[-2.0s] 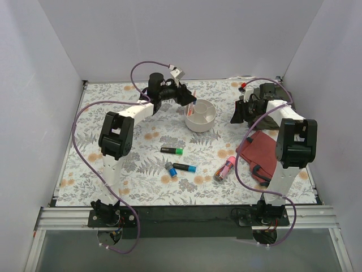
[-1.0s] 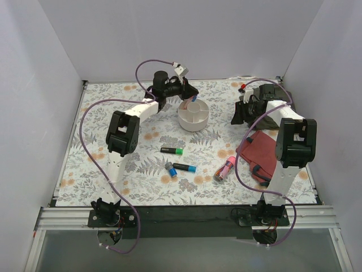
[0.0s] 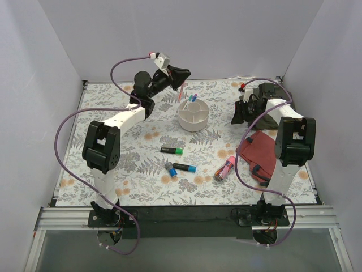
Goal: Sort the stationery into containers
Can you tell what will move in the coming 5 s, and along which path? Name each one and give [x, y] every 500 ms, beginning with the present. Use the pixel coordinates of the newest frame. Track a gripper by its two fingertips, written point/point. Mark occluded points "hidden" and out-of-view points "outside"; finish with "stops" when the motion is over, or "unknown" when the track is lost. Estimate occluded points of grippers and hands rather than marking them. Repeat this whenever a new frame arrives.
thin orange pen: [182, 92] [183, 101] [184, 109] [181, 112] stops
black highlighter with green cap: [171, 151] [171, 151] [171, 151] [171, 151] [171, 151] [171, 151] [171, 151] [171, 151] [177, 143] [199, 102] [205, 97]
robot's left gripper: [189, 71]/[191, 72] [190, 79]/[191, 80] [189, 90]/[191, 91] [179, 87]/[184, 89] [139, 95]/[154, 103] [164, 132]/[169, 146] [177, 142]/[177, 154] [180, 148]/[180, 155] [189, 136]/[189, 140] [209, 96]/[211, 100] [211, 88]/[214, 92]
robot's right gripper: [232, 123]/[238, 121] [234, 123]/[240, 121] [234, 124]/[241, 122] [228, 122]/[234, 119] [202, 132]/[204, 125] [206, 146]/[209, 137] [220, 136]/[227, 131] [220, 134]/[227, 130] [224, 133]/[231, 129] [228, 135]/[235, 131] [228, 137]/[236, 134]

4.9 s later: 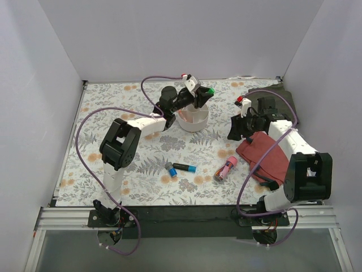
black highlighter with green cap: [205, 97] [206, 100] [206, 111] [202, 116] stops
black highlighter with blue cap: [184, 167] [184, 167] [184, 167] [184, 167] [184, 167] [184, 167] [184, 167] [184, 167] [184, 167] [183, 164] [194, 108]
robot's left gripper: [211, 90]/[214, 94] [213, 93]/[215, 97] [212, 106]/[215, 110] [211, 104]/[216, 114] [201, 91]/[206, 110] [184, 158]/[184, 165] [190, 167]/[190, 174] [194, 165]/[195, 173] [194, 165]/[194, 173] [192, 163]/[192, 168] [203, 99]/[205, 105]
robot's right gripper: [228, 137]/[236, 133] [228, 137]/[235, 133] [229, 137]/[236, 134] [229, 137]/[236, 134] [229, 136]/[237, 132] [232, 145]/[239, 140] [232, 149]/[240, 144] stops

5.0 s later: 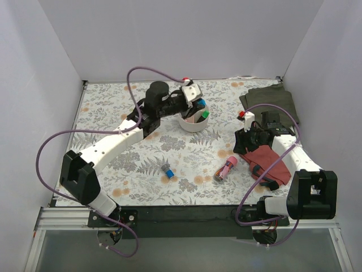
black highlighter with blue cap: [194, 108] [202, 107] [204, 107] [202, 111] [202, 115] stops
short blue and grey stick: [168, 171] [168, 171] [170, 170] [173, 168] [177, 166] [180, 165] [183, 164] hidden [190, 163] [195, 162] hidden
robot's left gripper: [203, 101]/[205, 107] [208, 98]/[211, 102] [210, 99]/[213, 103] [208, 104]/[211, 108] [206, 102]/[214, 113] [195, 89]/[204, 104] [180, 143]/[185, 154] [198, 168]/[198, 170] [216, 173]/[216, 175] [217, 172]/[218, 175] [215, 175]/[215, 178]
robot's right gripper: [234, 150]/[242, 146] [235, 146]/[243, 142] [235, 148]/[243, 143] [235, 148]/[243, 144] [234, 147]/[242, 143] [234, 147]/[244, 144] [241, 153]/[252, 157] [235, 155]/[243, 163] [230, 155]/[238, 163] [224, 153]/[232, 159] [223, 157]/[232, 161]

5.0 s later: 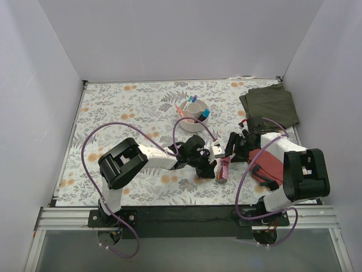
clear pencil tube with pink cap: [223, 169] [223, 169] [224, 168] [221, 126] [211, 97] [195, 96] [193, 101] [194, 105] [194, 108] stops
robot's left gripper: [215, 175]/[215, 178] [214, 174]/[215, 176] [209, 168]/[210, 171] [190, 140]/[191, 143] [181, 135]/[183, 138] [173, 134]/[175, 137] [170, 135]/[172, 137] [170, 135]/[172, 137] [170, 135]/[173, 138] [170, 134]/[173, 139] [164, 130]/[172, 138]
robot's right gripper: [222, 157]/[231, 160] [220, 159]/[229, 161] [221, 158]/[229, 159] [223, 120]/[231, 117] [212, 90]/[219, 83] [194, 91]/[200, 84] [191, 95]/[196, 88] [190, 99]/[195, 92] [191, 105]/[196, 99] [190, 106]/[198, 98] [206, 120]/[211, 108]

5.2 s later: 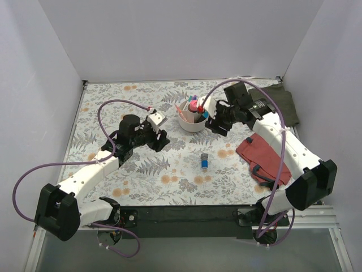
short blue and grey stick: [204, 161] [204, 161] [204, 161] hidden hidden hidden hidden [202, 95] [199, 94] [200, 96] [202, 100]
robot's left gripper: [162, 132]/[170, 140] [156, 136]/[166, 146] [145, 133]/[156, 141] [145, 133]/[156, 141] [145, 134]/[156, 142] [145, 134]/[156, 142] [152, 130]/[162, 135] [162, 117]/[170, 119] [163, 116]/[172, 117] [165, 117]/[174, 119] [167, 118]/[176, 121]
robot's right gripper: [213, 131]/[216, 119] [226, 165]/[219, 156] [215, 163]/[208, 157] [212, 168]/[204, 163] [209, 168]/[201, 164] [204, 165]/[203, 165] [187, 120]/[186, 117] [198, 89]/[200, 87] [197, 87]/[199, 85] [199, 90]/[201, 88] [199, 96]/[201, 95]

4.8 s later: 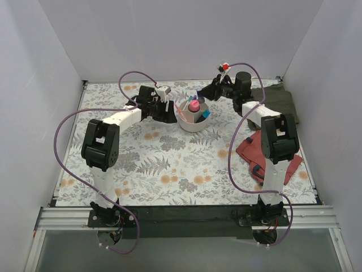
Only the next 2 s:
robot's left gripper: [167, 119]/[177, 121] [167, 118]/[176, 121] [166, 118]/[176, 120] [148, 103]/[160, 104] [131, 96]/[146, 98]
robot's right gripper: [199, 91]/[201, 90] [199, 99]/[201, 97] [197, 99]/[205, 93] [225, 82]/[241, 79] [251, 106]/[270, 103]

